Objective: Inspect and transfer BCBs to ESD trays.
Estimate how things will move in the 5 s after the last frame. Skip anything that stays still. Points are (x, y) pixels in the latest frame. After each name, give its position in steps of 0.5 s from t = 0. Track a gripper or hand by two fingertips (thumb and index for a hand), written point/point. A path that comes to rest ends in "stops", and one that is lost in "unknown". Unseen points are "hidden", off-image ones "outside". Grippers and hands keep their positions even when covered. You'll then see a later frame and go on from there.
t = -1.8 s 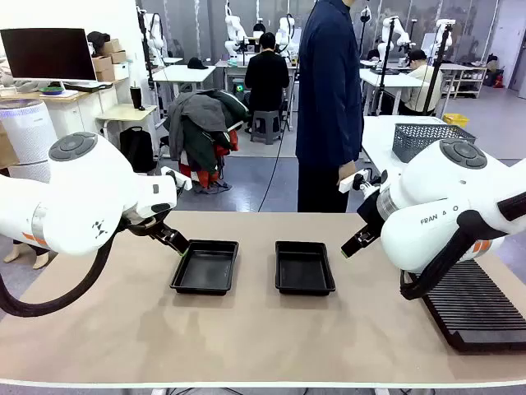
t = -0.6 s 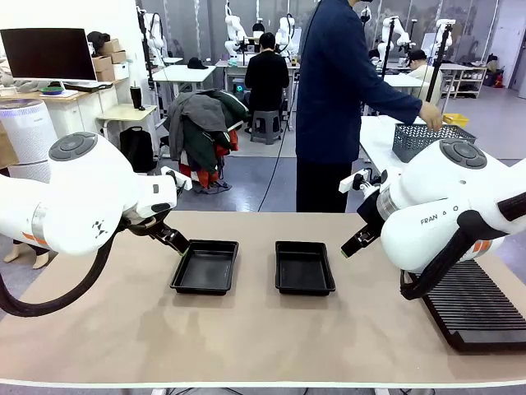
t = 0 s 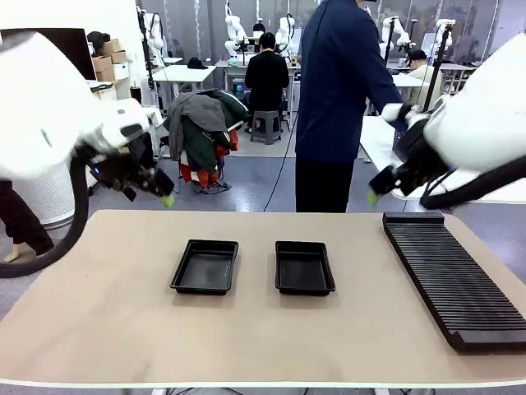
green circuit board: hidden hidden (427, 83) (420, 83) (411, 90) (413, 97) (417, 103) (420, 104) (421, 103) stops
hand on the left: outside (437, 129)/(440, 135) (432, 75)/(436, 79) (423, 74)/(427, 78) (404, 85)/(407, 90) (398, 97)/(400, 102) (407, 100)/(410, 106) (420, 95)/(422, 101) (429, 91)/(431, 95) (428, 91)/(430, 96) (428, 95)/(430, 101)
hand on the right: outside outside (415, 73)/(422, 72) (418, 77)/(425, 71) (415, 88)/(432, 73) (414, 92)/(436, 76) (415, 99)/(426, 94) stops
robot's left gripper: (169, 202)/(135, 196) (146, 144)/(107, 156) (127, 109)/(88, 131) (117, 96)/(77, 120) (115, 82)/(73, 107) (113, 78)/(70, 102) (109, 75)/(64, 99) (107, 76)/(61, 98) stops
robot's right gripper: (403, 193)/(372, 199) (458, 153)/(426, 142) (489, 136)/(461, 109) (514, 129)/(484, 100) (521, 125)/(491, 95) outside/(505, 79) outside/(516, 78) outside/(522, 79) stops

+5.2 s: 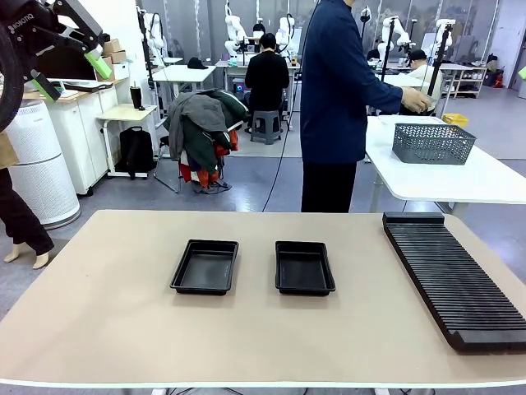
green circuit board: (427, 102) (428, 91) (429, 86) (428, 88) (428, 87) (410, 107) (389, 132) (367, 157) (411, 212) (437, 246) (437, 248)
hand on the left: (428, 98)/(431, 105) (429, 94)/(433, 100) (428, 88)/(430, 95) (427, 91)/(429, 95) (427, 90)/(428, 95) (398, 107)/(400, 117) (362, 129)/(365, 145) (325, 151)/(330, 172) (303, 164)/(313, 177) (290, 173)/(303, 179) (291, 178)/(301, 184)
hand on the right: (416, 96)/(424, 96) outside outside outside outside outside outside (376, 147)/(374, 155) (417, 202)/(420, 209) (438, 232)/(451, 240) (417, 214)/(436, 222)

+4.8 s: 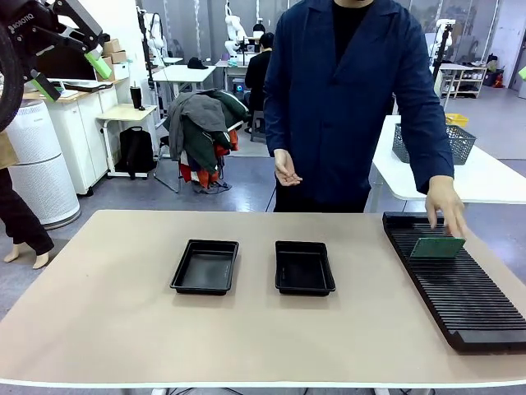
green circuit board: hidden hidden hidden hidden hidden hidden hidden hidden (437, 101) (429, 83) (430, 85)
hand on the left: (290, 174)/(302, 179) (293, 185)/(301, 190) (308, 188)/(312, 193) (358, 156)/(360, 161) (404, 114)/(401, 119) (422, 129)/(423, 135) (431, 138)/(435, 144) (436, 128)/(440, 134) (445, 91)/(446, 99) (431, 73)/(435, 80) (433, 75)/(439, 83)
hand on the right: (433, 227)/(457, 238) (393, 193)/(405, 199) (365, 168)/(370, 170) outside outside outside outside outside outside (419, 72)/(427, 68) (426, 80)/(436, 73)
robot's right gripper: outside/(523, 79) outside/(523, 79) outside/(523, 81) outside/(503, 137) (497, 181)/(486, 197) (473, 198)/(479, 222) (459, 213)/(476, 237) (448, 223)/(465, 245) (440, 230)/(455, 252) (438, 234)/(452, 256) (437, 234)/(452, 256)

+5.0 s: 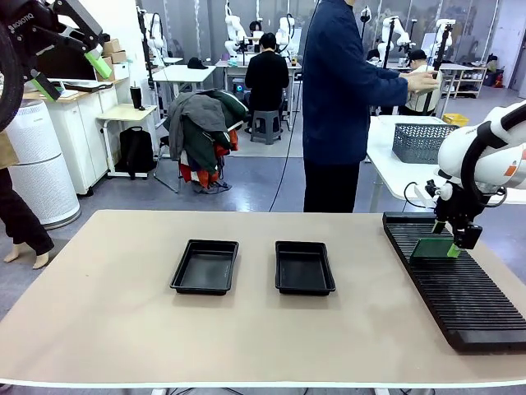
green circuit board: (438, 249) (438, 249) (438, 249) (438, 249) (438, 249) (438, 247) (437, 247) (438, 245) (461, 217) (497, 173) (521, 143)
green circuit board: (430, 85) (435, 91) (436, 93) (432, 94) (427, 99) (426, 101) (426, 102) (429, 102) (430, 100) (430, 97) (430, 94)
hand on the left: (433, 75)/(439, 83) (411, 101)/(411, 107) (403, 112)/(401, 117) (413, 103)/(413, 109) (423, 97)/(424, 103) (427, 97)/(428, 103) (430, 96)/(430, 104) (431, 98)/(432, 105) (433, 97)/(434, 105) stops
hand on the right: (426, 80)/(436, 73) (427, 92)/(446, 77) (427, 97)/(450, 79) (425, 94)/(445, 81) (424, 95)/(434, 94) (422, 95)/(430, 97) (422, 95)/(430, 96) (421, 95)/(429, 96) outside outside outside
robot's right gripper: (437, 234)/(452, 256) (438, 234)/(452, 254) (439, 237)/(450, 254) (438, 239)/(445, 251) (440, 244)/(443, 250) (442, 247)/(442, 247) (442, 246)/(442, 247) (442, 246)/(442, 247) (465, 215)/(466, 216) (516, 165)/(517, 166) outside

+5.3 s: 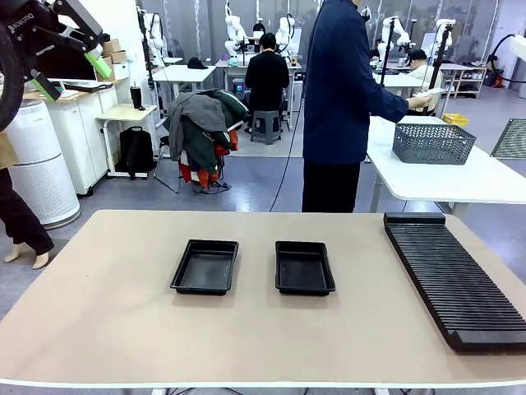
green circuit board: (524, 139) (523, 139) (509, 141) (450, 145) (431, 164) (487, 210) (519, 249) (514, 257) (514, 257) (511, 253) (472, 228)
green circuit board: (430, 93) (427, 92) (402, 99) (369, 129) (409, 175) (437, 220) (440, 241) (440, 245) stops
hand on the left: (431, 95)/(430, 102) (430, 93)/(430, 99) (403, 101)/(404, 108) (364, 120)/(361, 137) (315, 156)/(316, 168) (294, 174)/(298, 182) (294, 175)/(298, 183) (292, 175)/(296, 183) (283, 186)/(286, 193) (282, 200)/(281, 206) (314, 191)/(311, 198)
hand on the right: outside outside (394, 93)/(398, 97) (375, 119)/(374, 125) (411, 161)/(415, 167) (439, 208)/(446, 214) (444, 232)/(450, 238) (442, 235)/(450, 244) (415, 208)/(421, 216) (388, 180)/(392, 187) outside
robot's right gripper: outside outside outside (452, 145)/(451, 145) (417, 156)/(417, 156) (521, 215)/(520, 215) outside outside outside outside (496, 225)/(495, 225)

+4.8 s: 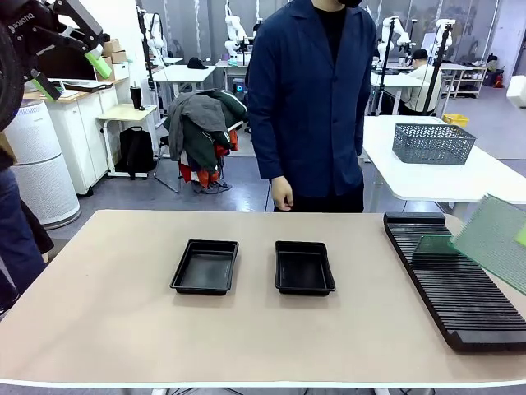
green circuit board: (505, 247) (422, 201) (334, 197) (251, 207) (204, 220) (200, 236) (199, 249) (201, 256) (199, 261) stops
hand on the left: (291, 203)/(288, 210) (348, 173)/(347, 181) outside outside (440, 134)/(444, 140) outside outside outside outside (431, 77)/(436, 82) outside
robot's right gripper: outside (426, 201)/(424, 200) (329, 198)/(328, 197) (255, 205)/(254, 204) (208, 214)/(207, 213) (203, 231)/(203, 231) (202, 243)/(201, 243) (205, 249)/(204, 249) (204, 254)/(203, 253) stops

